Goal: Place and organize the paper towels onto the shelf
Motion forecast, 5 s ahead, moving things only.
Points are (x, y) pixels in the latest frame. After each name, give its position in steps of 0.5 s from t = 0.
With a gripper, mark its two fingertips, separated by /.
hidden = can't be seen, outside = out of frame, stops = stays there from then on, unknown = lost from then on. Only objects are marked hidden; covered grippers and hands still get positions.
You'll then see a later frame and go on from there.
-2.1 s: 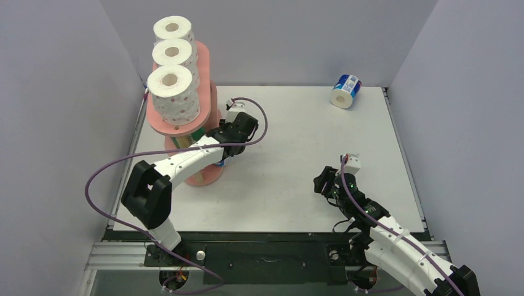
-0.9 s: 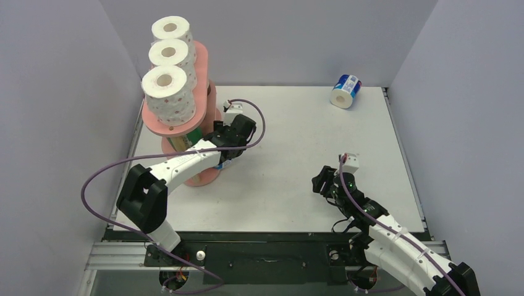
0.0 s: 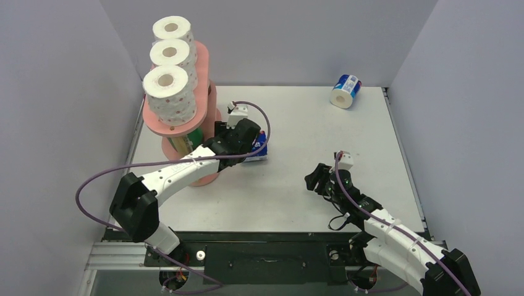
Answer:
robot's left gripper: (222, 139)/(240, 140) (221, 145)/(246, 147) (176, 158)/(203, 154) (153, 158)/(180, 150) (171, 152)/(194, 147) (179, 153)/(195, 151) (182, 153)/(194, 151) (188, 152)/(200, 150) (189, 152)/(200, 150) stops
robot's right gripper: (306, 178)/(318, 180) (304, 173)/(316, 176) (304, 173)/(315, 175) (302, 173)/(314, 175) (302, 173)/(314, 175) (297, 165)/(308, 168) (289, 153)/(303, 158) (269, 133)/(280, 139) (255, 137)/(265, 141) (251, 143)/(258, 146) (249, 143)/(252, 146)

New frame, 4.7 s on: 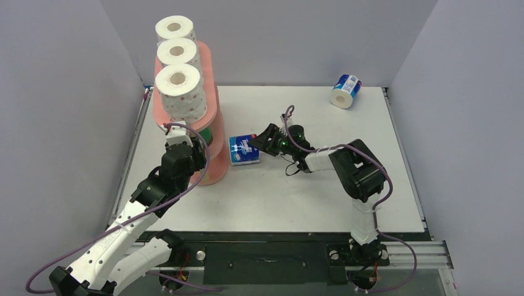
pink three-tier shelf with white and green rolls: (192, 113) (194, 112) (200, 111) (210, 109) (216, 104) (220, 100) stops
blue-wrapped paper roll: (244, 150) (246, 154) (266, 154) (292, 156) (308, 166) (316, 171) (319, 173) (305, 172) (274, 166) (267, 172) (267, 179)
robot's left gripper: (192, 152)/(203, 150) (193, 152)/(203, 150) (208, 148)/(217, 147) (228, 139)/(238, 139) (246, 127)/(256, 128) (257, 117)/(268, 118) (253, 121)/(272, 122) (224, 144)/(248, 144) (194, 181)/(213, 173) (194, 187)/(212, 178) (194, 188)/(213, 179)
robot's right gripper: (249, 143)/(256, 147) (250, 144)/(252, 146) (275, 140)/(278, 142) (300, 154)/(305, 154) (315, 163)/(320, 164) (321, 169)/(327, 169) (324, 170)/(331, 170) (317, 168)/(323, 168) (271, 160)/(278, 157) (259, 177)/(264, 172) (260, 180)/(274, 168)

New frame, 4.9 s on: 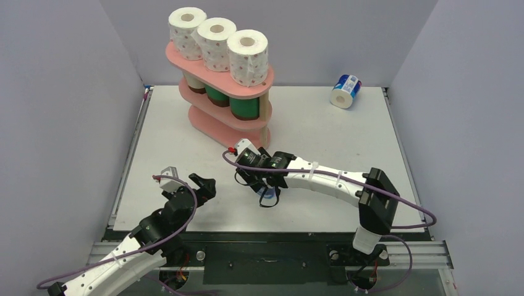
blue-wrapped paper roll: (267, 179) (267, 179) (267, 179) (263, 171) (260, 162) (257, 157) (253, 152) (251, 148) (249, 146) stops
robot's left gripper: (194, 188)/(213, 179) (195, 189)/(214, 180) (196, 189)/(214, 179) (197, 192)/(216, 183) (197, 193)/(216, 183) (196, 188)/(216, 179) (202, 181)/(221, 174) (211, 183)/(231, 176) (221, 170)/(241, 164) (228, 162)/(247, 156) (228, 161)/(248, 154)
robot's right gripper: (257, 181)/(269, 170) (287, 162)/(306, 161) (275, 170)/(292, 169) (271, 174)/(282, 172) (271, 166)/(278, 166) (263, 150)/(270, 150) (260, 144)/(267, 145) (258, 142)/(265, 143) (256, 139)/(262, 141) stops

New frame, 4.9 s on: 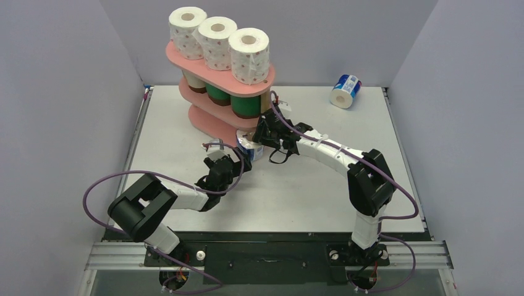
blue-wrapped paper roll: (251, 144) (248, 142) (247, 140) (247, 140) (247, 139) (246, 138) (246, 134) (246, 130) stops
robot's left gripper: (228, 161)/(248, 154) (227, 157)/(246, 150) (225, 154)/(245, 146) (211, 158)/(230, 148) (187, 169)/(204, 157) (184, 177)/(202, 166) stops
robot's right gripper: (254, 138)/(266, 141) (264, 133)/(275, 136) (264, 152)/(271, 152) (256, 153)/(261, 152) (246, 158)/(251, 157) (242, 151)/(247, 151) (246, 143)/(250, 143) (245, 144)/(249, 143) (243, 148)/(247, 147) (246, 142)/(250, 141) (247, 143)/(251, 143)

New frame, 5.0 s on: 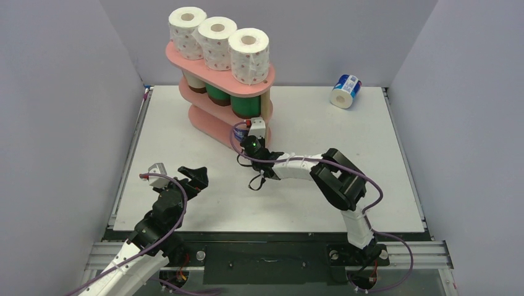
blue-wrapped paper roll: (346, 91) (346, 91) (346, 91) (346, 91) (345, 91) (342, 90) (338, 88) (339, 89) (339, 89) (339, 89) (333, 88)
robot's left gripper: (186, 178)/(204, 167) (187, 179)/(206, 168) (194, 178)/(213, 168) (196, 178)/(214, 169) (196, 182)/(214, 172) (196, 182)/(214, 172) (196, 183)/(214, 173) stops
robot's right gripper: (248, 145)/(253, 144) (282, 145)/(292, 145) (341, 119)/(352, 132) (360, 98)/(366, 114) (360, 85)/(363, 101) (346, 79)/(349, 95) (328, 81)/(332, 95) (352, 81)/(357, 96) (362, 69)/(368, 83) (349, 80)/(355, 93) (331, 89)/(337, 102)

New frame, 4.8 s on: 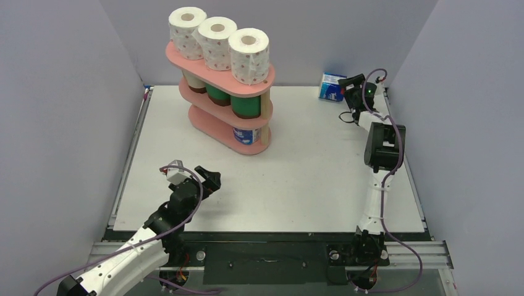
blue-wrapped paper roll: (333, 87) (331, 88) (331, 88) (332, 87) (332, 87) (331, 87) (330, 87) (330, 94) (319, 103) (308, 135) (294, 163)
robot's right gripper: (338, 81)/(344, 95) (328, 94)/(334, 107) (344, 85)/(350, 99) (339, 80)/(346, 94) (336, 80)/(342, 94) (333, 83)/(338, 95) (332, 83)/(335, 90) (332, 89)/(334, 94) (325, 96)/(328, 100) (310, 134)/(317, 135) (283, 178)/(290, 173)

